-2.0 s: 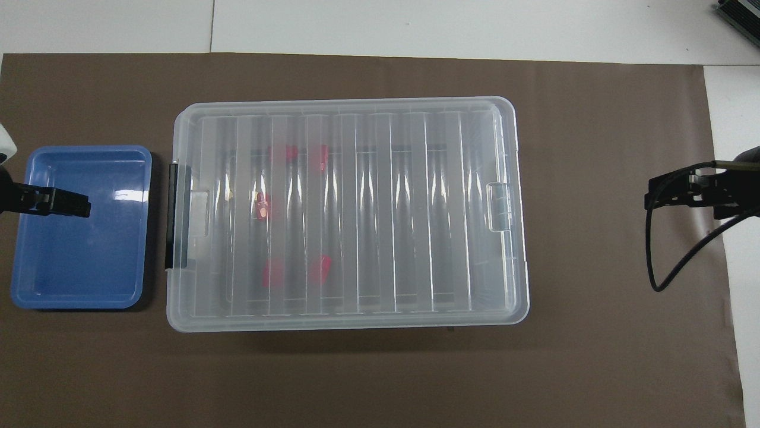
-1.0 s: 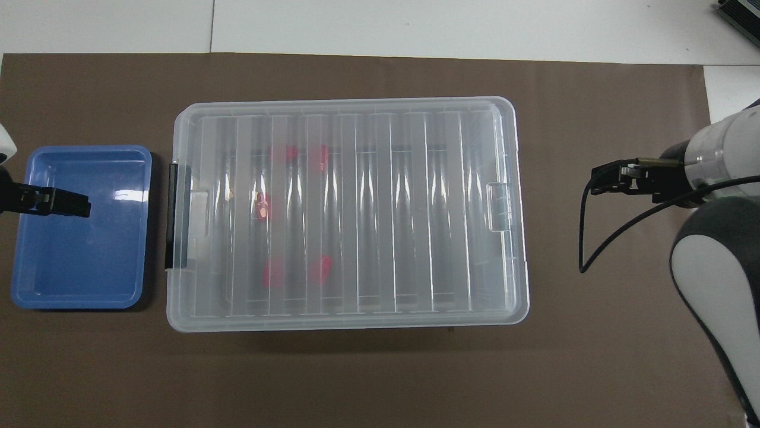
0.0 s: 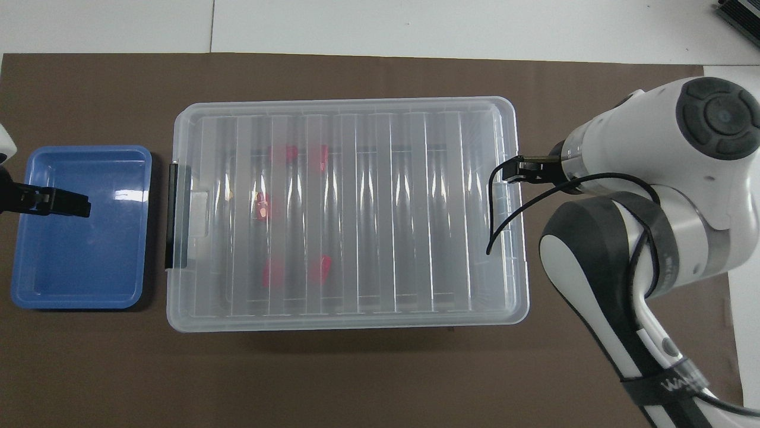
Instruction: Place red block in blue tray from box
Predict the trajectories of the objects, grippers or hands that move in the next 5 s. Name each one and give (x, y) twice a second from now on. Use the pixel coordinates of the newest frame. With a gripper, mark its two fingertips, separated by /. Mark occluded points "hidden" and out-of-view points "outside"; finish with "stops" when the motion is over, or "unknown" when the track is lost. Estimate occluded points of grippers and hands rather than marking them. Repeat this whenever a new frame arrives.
clear plastic lid: (348, 214) (348, 214) (355, 213) (400, 213) (427, 213) (455, 212) (470, 212) (475, 212) stops
robot's left gripper: (82, 208)/(18, 203) (82, 208)/(18, 203) (82, 208)/(18, 203) (105, 194)/(41, 198) (187, 179)/(127, 194) (223, 182)/(170, 196) (255, 177)/(208, 193) (279, 193)/(239, 211) (284, 199)/(245, 214) stops
robot's right gripper: (554, 181)/(509, 178) (544, 193)/(506, 191) (559, 201)/(521, 198) (600, 203)/(562, 200) (624, 207)/(586, 205) (653, 210)/(614, 209) (665, 212)/(626, 210) (673, 213)/(633, 211) (678, 213)/(634, 210) (680, 202)/(628, 201) (697, 189)/(636, 186)

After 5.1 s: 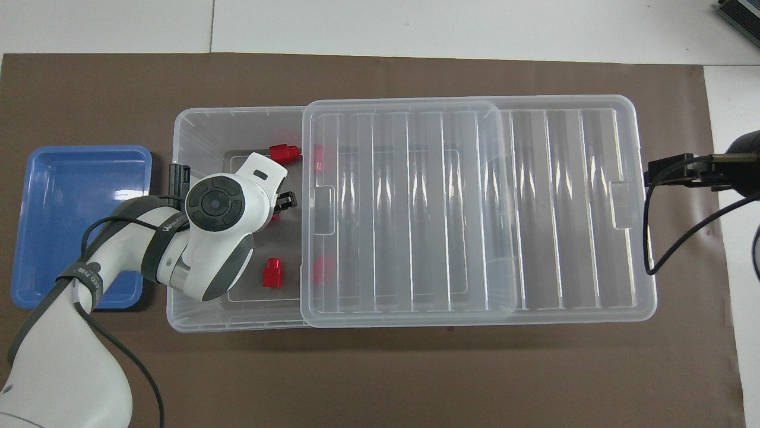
red block: (266, 208) (266, 208) (260, 198) (248, 191) (194, 184) (105, 184) (35, 192) (37, 200) (53, 206) (75, 207) (86, 211)
robot's left gripper: (282, 202)/(245, 213) (272, 206)/(258, 210) (266, 194)/(251, 199) (248, 183)/(231, 189) (216, 178)/(197, 183) (119, 177)/(97, 181) (32, 189)/(9, 190) (58, 202)/(38, 201) (56, 207)/(37, 206) (86, 210)/(69, 210) (92, 212)/(75, 212)
robot's right gripper: (709, 184)/(647, 181) (717, 185)/(649, 184) (731, 201)/(662, 199) (744, 210)/(674, 205) (744, 215)/(674, 210) (744, 215)/(675, 210) (748, 215)/(678, 210) (748, 216)/(678, 211) (746, 219)/(677, 213) (729, 213)/(683, 209) (698, 199)/(697, 199)

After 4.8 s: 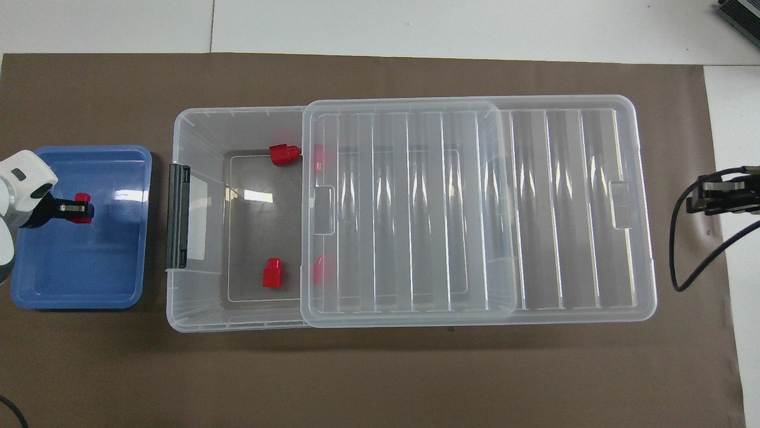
clear plastic lid: (476, 212) (476, 212) (476, 212) (473, 212) (466, 212) (445, 212) (410, 213) (376, 214) (357, 214) (348, 214) (348, 214)
robot's left gripper: (87, 211)/(71, 211) (99, 213)/(84, 212) (106, 212)/(80, 212) (111, 208)/(67, 207) (85, 191)/(35, 187) (92, 189)/(41, 186) (72, 186)/(15, 187) (106, 188)/(48, 189) (93, 191)/(34, 196) stops
robot's right gripper: (707, 205)/(693, 204) (695, 194)/(694, 194) (678, 182)/(677, 182) (662, 180)/(661, 180) (638, 182)/(637, 182) (616, 187)/(615, 187) (579, 193)/(579, 193) (545, 200)/(545, 200) (530, 204)/(530, 204) (524, 206)/(524, 206) (536, 200)/(535, 200)

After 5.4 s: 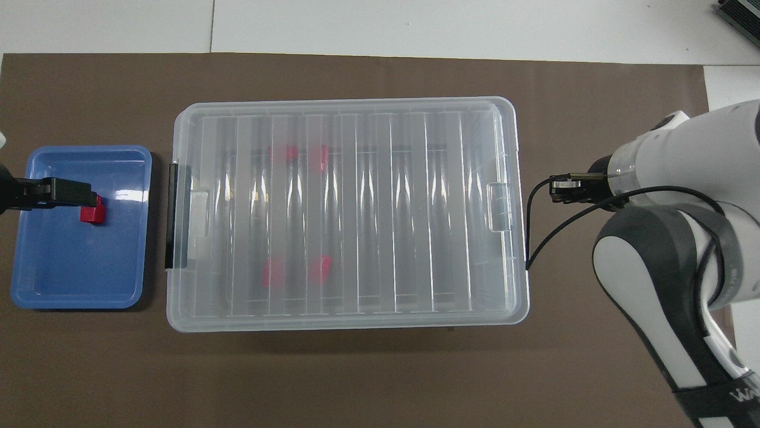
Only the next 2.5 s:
robot's right gripper: (591, 196)/(571, 194) (687, 192)/(628, 183) (739, 195)/(671, 183) (740, 209)/(670, 198) (736, 219)/(668, 207) (735, 212)/(667, 201)

